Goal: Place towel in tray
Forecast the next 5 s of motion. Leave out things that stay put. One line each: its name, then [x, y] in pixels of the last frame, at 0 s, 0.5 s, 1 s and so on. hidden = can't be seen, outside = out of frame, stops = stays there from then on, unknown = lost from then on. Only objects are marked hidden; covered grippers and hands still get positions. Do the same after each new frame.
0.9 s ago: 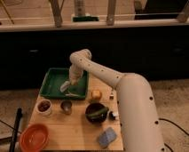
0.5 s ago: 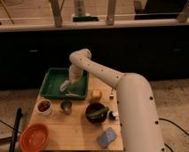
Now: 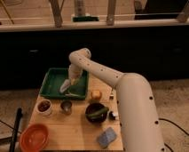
white towel: [67, 85] [75, 87] stops

